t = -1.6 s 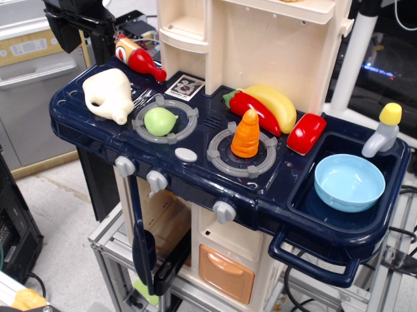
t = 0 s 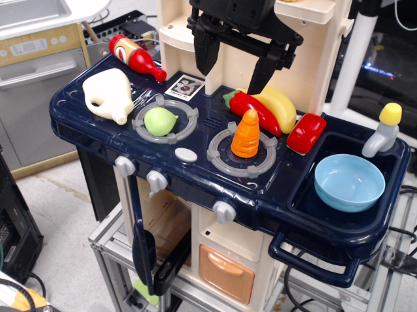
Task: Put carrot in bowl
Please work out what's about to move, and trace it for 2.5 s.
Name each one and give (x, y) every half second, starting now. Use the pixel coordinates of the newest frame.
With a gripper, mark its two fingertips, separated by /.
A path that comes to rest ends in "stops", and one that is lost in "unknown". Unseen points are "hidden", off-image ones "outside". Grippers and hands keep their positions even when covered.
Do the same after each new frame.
orange toy carrot: (246, 136) (246, 136) (248, 136) (251, 135) (293, 132) (324, 137)
black robot gripper: (203, 73)/(253, 94) (214, 103)/(259, 122) (224, 117)/(261, 131) (234, 127)/(261, 135) (280, 125)/(309, 132) (314, 131)/(344, 139)

